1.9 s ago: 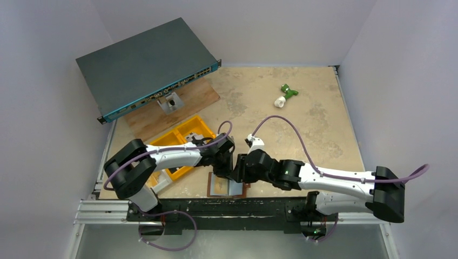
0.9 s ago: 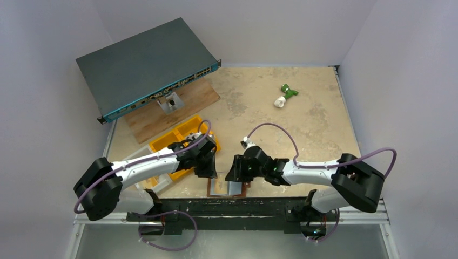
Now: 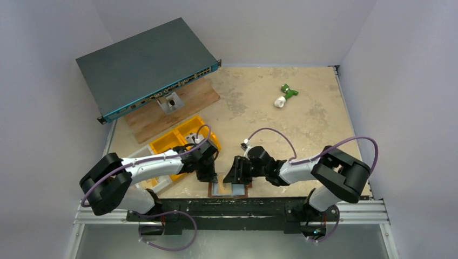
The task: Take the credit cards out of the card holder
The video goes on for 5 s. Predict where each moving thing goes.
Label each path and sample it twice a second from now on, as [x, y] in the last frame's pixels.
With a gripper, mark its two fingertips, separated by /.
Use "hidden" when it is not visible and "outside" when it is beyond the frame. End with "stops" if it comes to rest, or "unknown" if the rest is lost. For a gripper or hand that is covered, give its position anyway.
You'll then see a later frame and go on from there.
gold credit card: [223, 185] [226, 185] [227, 185] [227, 185] [227, 185] [227, 185] [228, 185] [231, 184] [233, 183] [235, 181] [237, 174]
robot's right gripper: [224, 181]/[228, 182] [230, 182]/[233, 184] [232, 184]/[233, 185] [235, 183]/[235, 183] [234, 182]/[235, 183] [233, 182]/[234, 183] [233, 182]/[234, 182] [236, 182]/[236, 182] [234, 180]/[236, 181] [238, 178]/[238, 178] [243, 173]/[243, 173]

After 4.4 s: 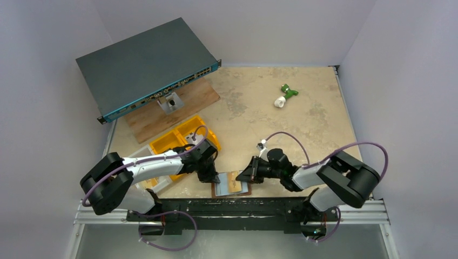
gold credit card: [235, 182] [236, 175] [236, 168] [227, 161] [221, 157] [221, 157] hidden hidden [149, 175] [151, 176] [153, 177]
robot's left gripper: [218, 181]/[218, 181] [217, 181]/[217, 181] [207, 169]/[223, 165] [207, 164]/[220, 161] [218, 163]/[223, 162] [222, 162]/[222, 162] [208, 165]/[208, 165] [166, 167]/[166, 167] [150, 169]/[150, 169] [146, 174]/[151, 171] [150, 172]/[163, 162]
robot's right gripper: [237, 178]/[237, 178] [243, 174]/[243, 174] [239, 164]/[239, 164] [228, 157]/[228, 157] [224, 153]/[224, 153] [220, 152]/[224, 156] [224, 151]/[235, 155] [229, 154]/[242, 155] [230, 155]/[244, 155] stops

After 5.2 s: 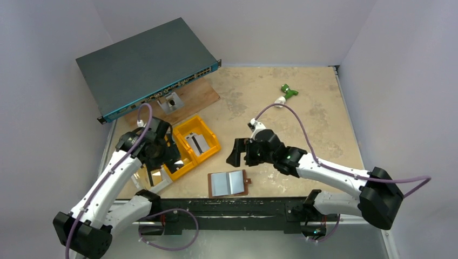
robot's left gripper: [162, 167]/[178, 158] [183, 171]/[198, 168] [187, 176]/[202, 173] [196, 180]/[208, 177] [210, 180]/[217, 179] [212, 182]/[219, 181] [215, 184]/[222, 182] [219, 185]/[225, 184] [212, 181]/[218, 179] [206, 182]/[212, 181] [209, 184]/[214, 182]
robot's right gripper: [227, 161]/[243, 158] [216, 178]/[232, 175] [218, 181]/[228, 178] [220, 180]/[221, 180] [218, 180]/[218, 180] [219, 180]/[219, 180] [221, 181]/[226, 181] [223, 177]/[231, 177] [223, 178]/[234, 177] [220, 181]/[230, 179] [221, 185]/[222, 185]

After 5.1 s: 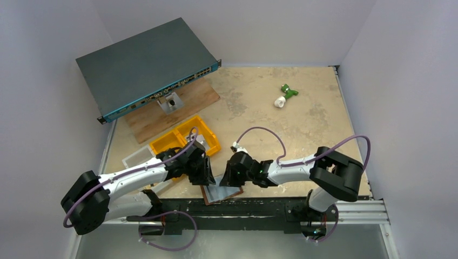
robot's left gripper: [210, 184]/[215, 182] [208, 186]/[213, 184] [207, 187]/[212, 186] [213, 187]/[218, 185] [215, 185]/[215, 185] [213, 186]/[213, 186] [215, 184]/[215, 184] [221, 181]/[228, 180] [226, 178]/[236, 176] [225, 172]/[237, 170] [199, 178]/[211, 176]
robot's right gripper: [221, 184]/[222, 184] [220, 185]/[220, 185] [220, 185]/[220, 185] [220, 185]/[220, 185] [219, 185]/[222, 185] [227, 180]/[232, 180] [236, 180]/[237, 180] [236, 181]/[236, 181] [240, 181]/[241, 181] [236, 179]/[237, 179] [217, 183]/[222, 181]

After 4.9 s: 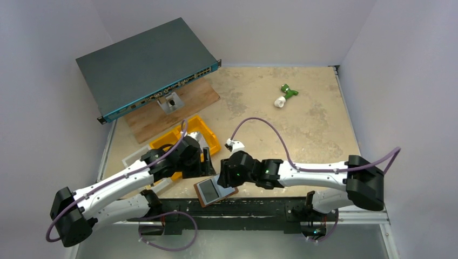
brown card holder: [216, 189] [217, 189] [217, 189] [217, 189] [218, 189] [220, 189] [222, 189] [223, 189] stops
dark grey credit card: [208, 191] [209, 191] [209, 191] [210, 191] [212, 190] [215, 190] [217, 190] [218, 189] stops
robot's left gripper: [202, 175]/[215, 173] [199, 186]/[200, 186] [204, 186]/[204, 186] [202, 187]/[203, 186] [202, 188]/[203, 188] [207, 187]/[207, 187] [210, 186]/[210, 186] stops
robot's right gripper: [218, 182]/[224, 180] [215, 189]/[219, 188] [216, 186]/[220, 185] [216, 186]/[220, 186] [215, 186]/[220, 186] [215, 188]/[219, 187] [220, 187]/[222, 188] [223, 187]/[224, 188] [224, 188]/[224, 188] [229, 185]/[229, 185] [227, 185]/[228, 186]

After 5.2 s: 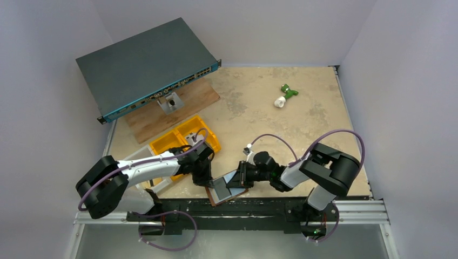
dark grey credit card: [221, 188] [221, 188] [221, 188] [221, 188] [223, 188] [224, 189] [225, 188] [226, 187] [228, 187] stops
robot's right gripper: [227, 186]/[227, 186] [228, 186]/[228, 186] [231, 185]/[232, 185] [227, 185]/[228, 186] [227, 186]/[227, 186] [231, 186]/[231, 186] [231, 185]/[231, 185] [233, 185]/[233, 185] [234, 184]/[234, 184] [236, 183]/[236, 183] [239, 178]/[239, 178]

